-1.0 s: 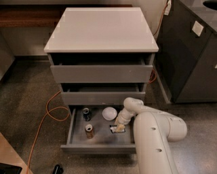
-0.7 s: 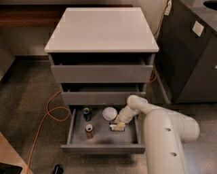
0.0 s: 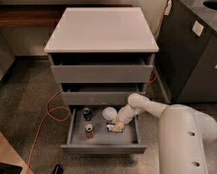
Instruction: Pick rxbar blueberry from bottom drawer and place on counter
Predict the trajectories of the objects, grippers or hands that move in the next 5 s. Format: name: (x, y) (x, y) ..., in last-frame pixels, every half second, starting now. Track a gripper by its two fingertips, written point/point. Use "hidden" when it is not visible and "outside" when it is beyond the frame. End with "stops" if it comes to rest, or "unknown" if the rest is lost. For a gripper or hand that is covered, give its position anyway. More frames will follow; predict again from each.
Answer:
blue and white snack bar: (115, 128) (113, 126) (111, 125) (110, 117) (110, 110) (109, 103) (108, 96) (107, 89) (106, 86) (106, 80) (107, 71)
robot gripper: (113, 131)/(112, 124) (111, 130)/(110, 122) (110, 129)/(108, 121) (109, 121)/(107, 113) (108, 114)/(107, 105) (108, 106)/(106, 97) (105, 100)/(103, 90) (104, 94)/(102, 84) (104, 91)/(102, 80) (104, 86)/(102, 75) (105, 76)/(102, 65)

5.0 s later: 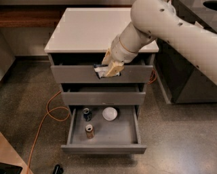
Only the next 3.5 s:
blue and white snack bar: (107, 71) (107, 63) (106, 58) (106, 56) (107, 55) (110, 52) (115, 47) (118, 44)
robot gripper: (105, 76)/(102, 65) (105, 68)/(102, 57) (104, 64)/(101, 52) (104, 62)/(101, 50) (105, 61)/(102, 49) (108, 57)/(105, 47) (112, 52)/(111, 42) (115, 48)/(114, 40)

